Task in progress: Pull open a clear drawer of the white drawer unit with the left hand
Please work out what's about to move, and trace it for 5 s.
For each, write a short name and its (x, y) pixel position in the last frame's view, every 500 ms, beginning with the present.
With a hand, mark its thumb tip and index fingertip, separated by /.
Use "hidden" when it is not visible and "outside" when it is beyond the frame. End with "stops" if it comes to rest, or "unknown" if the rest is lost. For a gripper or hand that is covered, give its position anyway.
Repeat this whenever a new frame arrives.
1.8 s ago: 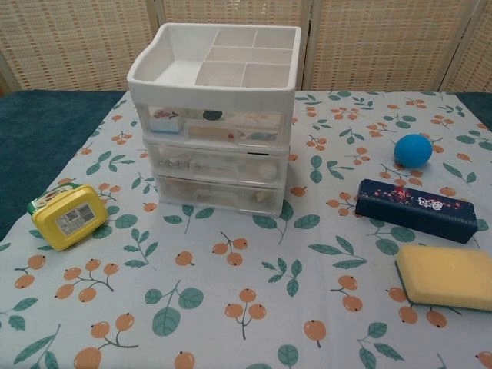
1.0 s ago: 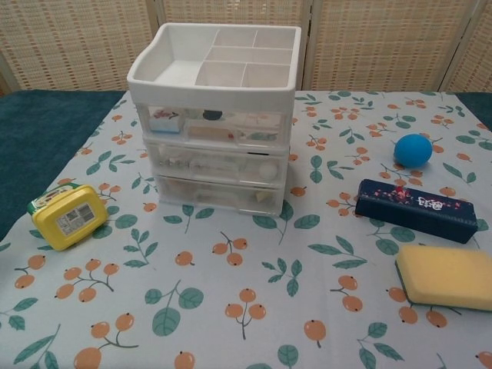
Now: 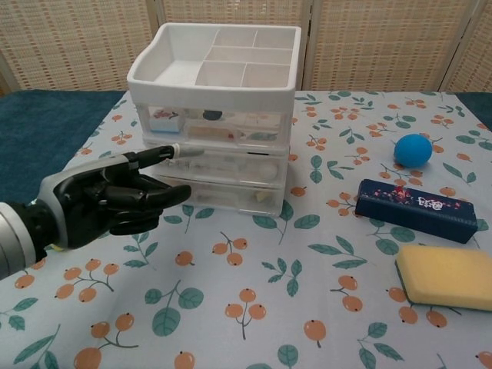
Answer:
five-fingered robot hand: (189, 191)/(202, 151) (215, 163)/(216, 137) (221, 151)/(221, 135) (225, 139)/(223, 133) (230, 134)/(228, 132) (231, 135)/(230, 133) (229, 140)/(232, 136) (226, 150)/(232, 143) (216, 171)/(217, 155) (179, 191)/(188, 161) (152, 173)/(174, 129)

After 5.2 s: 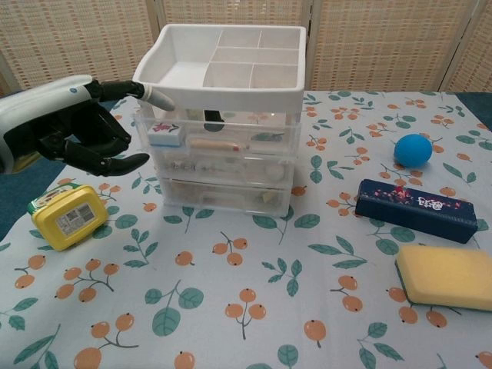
clear plastic drawer: (218, 134) (218, 134) (217, 137) (213, 146) (209, 156) (206, 161) stops
small dark green cap: (214, 119) (214, 119) (212, 122) (207, 132) (202, 145) stops
five-fingered robot hand: (148, 158)/(173, 107) (151, 163)/(177, 112) (149, 175)/(178, 131) (140, 187)/(170, 152) (128, 200)/(162, 164) (113, 198)/(155, 154) (95, 158)/(142, 113) (133, 112)/(175, 83) (166, 132)/(206, 112) (182, 144)/(220, 128) (189, 150)/(225, 136)

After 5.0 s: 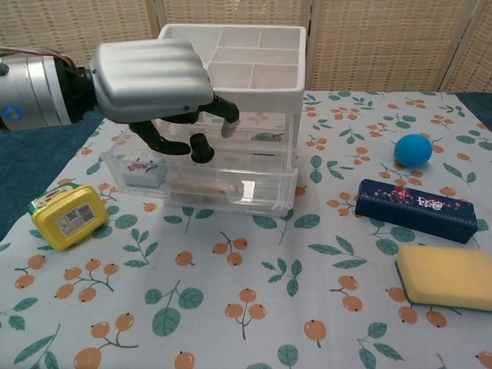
small dark green cap: (201, 148) (201, 148) (201, 148) (199, 146) (190, 137) (172, 119) (77, 88) (14, 121) (40, 187) (67, 239) (70, 279)
five-fingered robot hand: (189, 150)/(225, 136) (182, 155)/(219, 141) (187, 153)/(221, 140) (187, 151)/(212, 142) (180, 144)/(199, 134) (164, 128)/(181, 115) (71, 98)/(85, 82) (8, 131)/(22, 115) (34, 197)/(50, 181) (59, 246)/(76, 232) (59, 255)/(86, 236)

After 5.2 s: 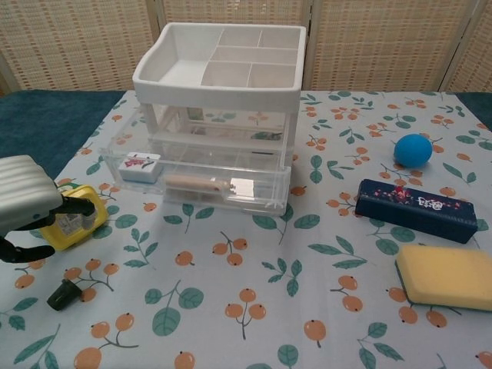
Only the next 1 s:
robot's left hand: (37, 245) outside outside

